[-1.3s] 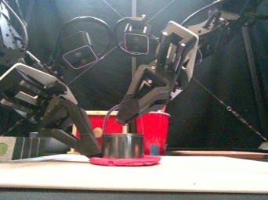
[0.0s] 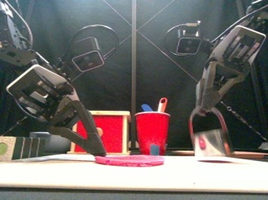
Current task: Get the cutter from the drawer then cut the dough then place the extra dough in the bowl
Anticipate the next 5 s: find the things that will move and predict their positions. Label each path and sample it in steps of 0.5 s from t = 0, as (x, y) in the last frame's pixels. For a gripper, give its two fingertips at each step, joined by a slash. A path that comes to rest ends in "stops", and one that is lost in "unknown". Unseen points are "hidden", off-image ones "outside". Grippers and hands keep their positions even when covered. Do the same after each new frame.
metal round cutter with handle: (211, 137) (215, 141) stops
pink dough: (130, 160) (131, 160) (130, 160) (130, 160) (131, 160) (133, 160) (134, 161) (130, 145) (125, 126) (120, 107) (106, 86)
robot's left gripper: (109, 151)/(103, 151) (115, 141)/(109, 138) (115, 128)/(113, 120) (138, 138)/(132, 142) (145, 137)/(138, 142) (147, 150)/(139, 157) (148, 159)/(140, 165) (147, 160)/(141, 165) (149, 138)/(145, 140) (137, 98)/(132, 95) (111, 84)/(109, 81)
robot's right gripper: (202, 102)/(195, 112) (196, 95)/(186, 110) (191, 92)/(182, 108) (189, 91)/(181, 108) (190, 92)/(182, 108) (190, 92)/(182, 108) (190, 92)/(182, 108) (190, 92)/(183, 109) (190, 94)/(183, 110) (191, 96)/(184, 112) (190, 97)/(184, 113)

